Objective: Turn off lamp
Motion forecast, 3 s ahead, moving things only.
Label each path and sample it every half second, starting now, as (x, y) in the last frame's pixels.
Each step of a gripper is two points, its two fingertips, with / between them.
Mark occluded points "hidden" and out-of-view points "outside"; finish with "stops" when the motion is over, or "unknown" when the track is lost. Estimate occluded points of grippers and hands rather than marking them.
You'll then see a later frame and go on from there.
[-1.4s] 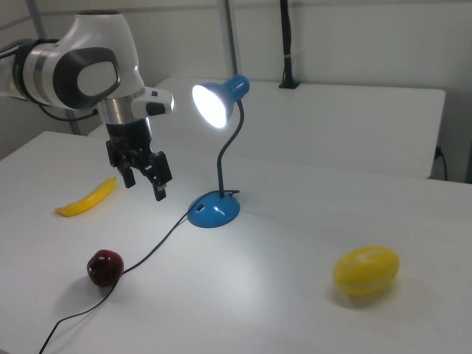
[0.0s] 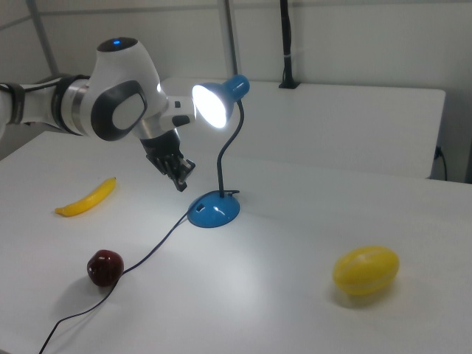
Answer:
gripper: (184, 188)/(184, 188) (200, 197)/(199, 197) (207, 204)/(206, 204) (204, 206)/(204, 205) (199, 206)/(198, 206) (194, 210)/(193, 210) (184, 217)/(183, 216)

